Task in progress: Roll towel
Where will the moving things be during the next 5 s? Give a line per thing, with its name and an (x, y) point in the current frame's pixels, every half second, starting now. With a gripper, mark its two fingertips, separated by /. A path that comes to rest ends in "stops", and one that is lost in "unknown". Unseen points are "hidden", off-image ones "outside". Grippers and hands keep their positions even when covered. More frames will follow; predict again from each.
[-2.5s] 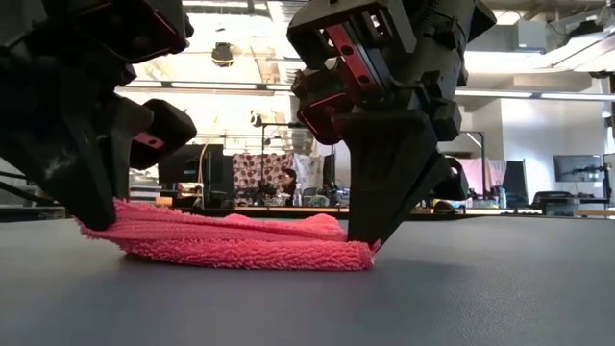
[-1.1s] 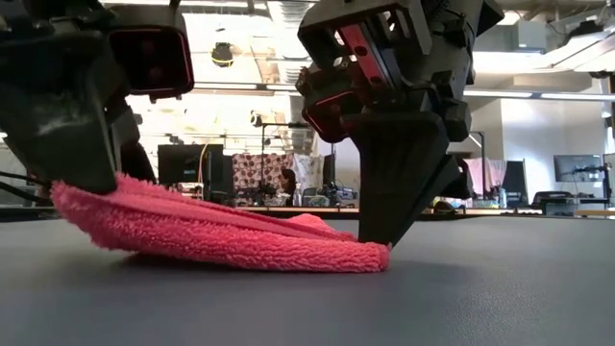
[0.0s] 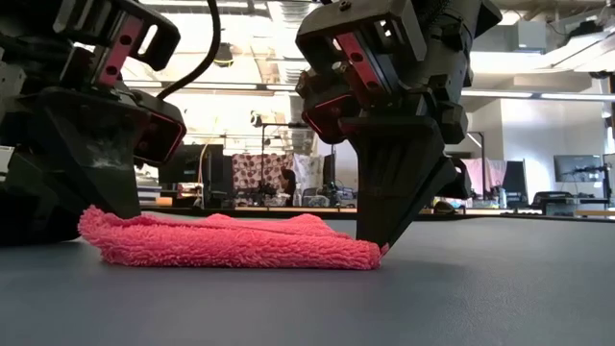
pink towel: (231, 242) (217, 242) (213, 241) (215, 241) (216, 241) (214, 241) (216, 241) (213, 238) (209, 234) (208, 237) (211, 245)
left gripper: (130, 220)/(123, 224) (117, 227)/(111, 230) (114, 229)/(109, 232) (117, 229)/(111, 232) (118, 230)/(112, 233) (116, 230)/(110, 233) (117, 230)/(112, 233) (118, 230)/(112, 233) (118, 230)/(112, 233) (110, 230)/(104, 234) (99, 229)/(93, 234)
right gripper: (371, 249)/(379, 254) (350, 218)/(360, 227) (328, 137)/(340, 152) (356, 195)/(366, 193) (312, 222)/(323, 216) (309, 194)/(319, 188) (324, 250)/(333, 233) (324, 268)/(332, 249) (312, 260)/(322, 245) (320, 262)/(330, 247) (337, 269)/(347, 253)

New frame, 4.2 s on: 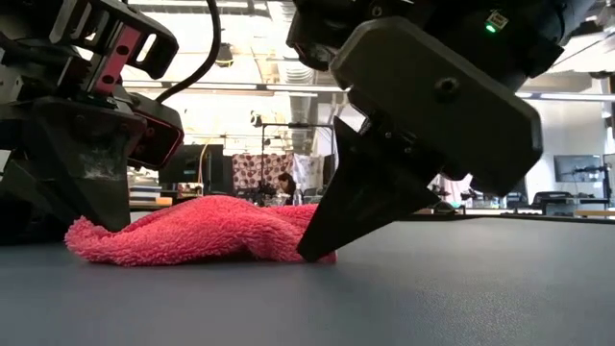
pink towel: (207, 232) (209, 241) (213, 246) (217, 249) (217, 249) (225, 246) (206, 239) (206, 239) (206, 239) (209, 247) (207, 242)
left gripper: (118, 231)/(112, 234) (104, 229)/(98, 234) (101, 230)/(95, 235) (102, 234)/(95, 238) (95, 241)/(86, 243) (112, 233)/(97, 240) (144, 97)/(130, 106) (21, 112)/(0, 106) (36, 133)/(104, 132) (8, 254)/(81, 216) (67, 207)/(125, 182)
right gripper: (307, 258)/(318, 243) (329, 265)/(339, 250) (338, 269)/(348, 255) (335, 274)/(349, 259) (336, 271)/(352, 259) (339, 271)/(356, 259) stops

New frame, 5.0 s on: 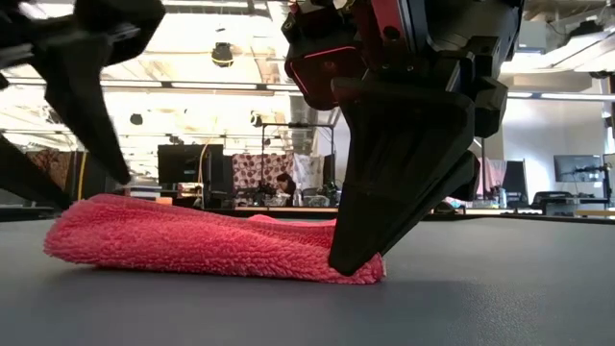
pink towel: (207, 242) (207, 242) (207, 242) (212, 247) (215, 250) (217, 251) (222, 251) (219, 247) (215, 243) stops
left gripper: (67, 207)/(125, 182) (30, 217)/(91, 189) (0, 230)/(69, 197) (42, 243)/(109, 210) (41, 264)/(106, 230) (41, 267)/(85, 244) (58, 265)/(80, 249) (59, 248)/(76, 235) (54, 228)/(72, 217) (49, 224)/(68, 214) (43, 231)/(64, 221)
right gripper: (343, 272)/(360, 259) (343, 272)/(360, 259) (343, 272)/(360, 259) (343, 272)/(360, 259) (343, 272)/(360, 259) (343, 272)/(360, 259) (343, 272)/(360, 259) (342, 272)/(360, 259) (341, 271)/(360, 259) (343, 257)/(363, 247) (347, 234)/(368, 225)

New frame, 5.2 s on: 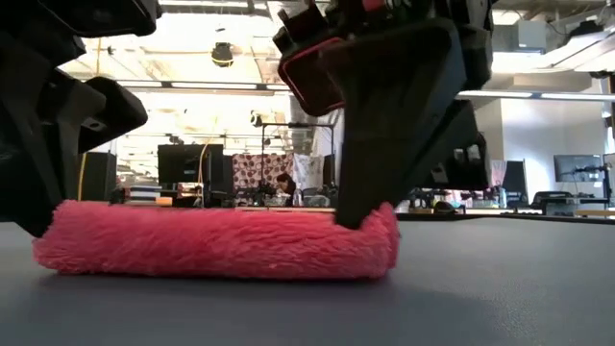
pink towel: (217, 243) (244, 245) (260, 247) (276, 242) (296, 239) (317, 245) (323, 238) (319, 237) stops
left gripper: (41, 234)/(62, 224) (62, 230)/(85, 221) (86, 229)/(106, 220) (119, 224)/(133, 217) (143, 227)/(148, 224) (149, 250)/(147, 246) (153, 232)/(158, 223) (177, 190)/(178, 186) (193, 198)/(191, 196) (209, 205)/(204, 205) (219, 211)/(210, 212)
right gripper: (349, 225)/(370, 216) (390, 237)/(410, 227) (406, 242)/(426, 232) (397, 222)/(416, 214) (401, 204)/(418, 197) (444, 237)/(459, 231) (452, 247)/(467, 245) (447, 246)/(464, 244) stops

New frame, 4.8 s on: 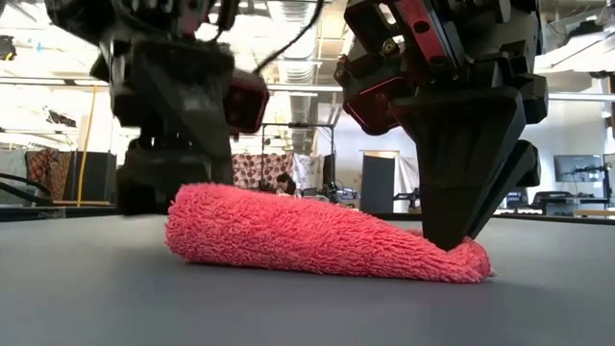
pink towel: (315, 236) (315, 237) (314, 238) (313, 238) (312, 239) (311, 239) (310, 239) (304, 244) (294, 232) (270, 244) (274, 234)
left gripper: (219, 210)/(211, 210) (219, 214)/(209, 213) (218, 218)/(206, 216) (212, 219)/(205, 216) (207, 217)/(207, 215) (219, 215)/(220, 214) (219, 218)/(224, 215) (181, 229)/(196, 221) (161, 191)/(182, 188) (115, 222)/(137, 213) (153, 220)/(164, 217)
right gripper: (444, 247)/(459, 244) (444, 248)/(459, 245) (444, 249)/(459, 246) (443, 249)/(458, 246) (441, 249)/(457, 246) (440, 249)/(456, 246) (441, 249)/(458, 246) (443, 249)/(460, 246) (443, 248)/(460, 245) (434, 248)/(450, 244) (415, 243)/(432, 239)

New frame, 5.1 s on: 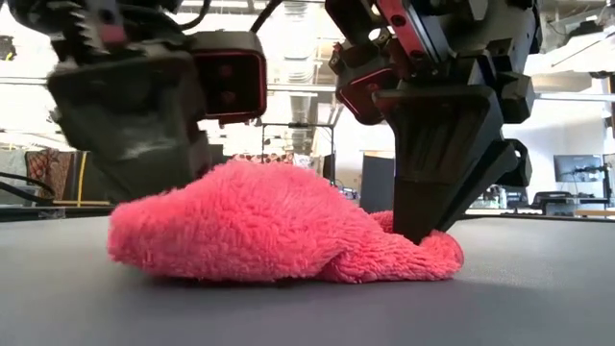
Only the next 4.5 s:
pink towel: (277, 230) (282, 235) (286, 238) (289, 239) (291, 239) (295, 243) (294, 248) (278, 254) (258, 250) (254, 238)
left gripper: (165, 216)/(174, 216) (163, 226)/(159, 229) (162, 233)/(150, 237) (163, 233)/(152, 237) (163, 233)/(151, 238) (163, 234)/(151, 238) (149, 235)/(147, 236) (111, 245)/(128, 238) (52, 264)/(89, 247) (0, 274)/(56, 249)
right gripper: (411, 241)/(429, 237) (399, 220)/(416, 215) (396, 204)/(407, 199) (407, 196)/(405, 191) (417, 198)/(403, 192) (428, 258)/(416, 226) (426, 289)/(419, 248) (403, 280)/(404, 250) (390, 277)/(396, 250) (389, 277)/(395, 250)

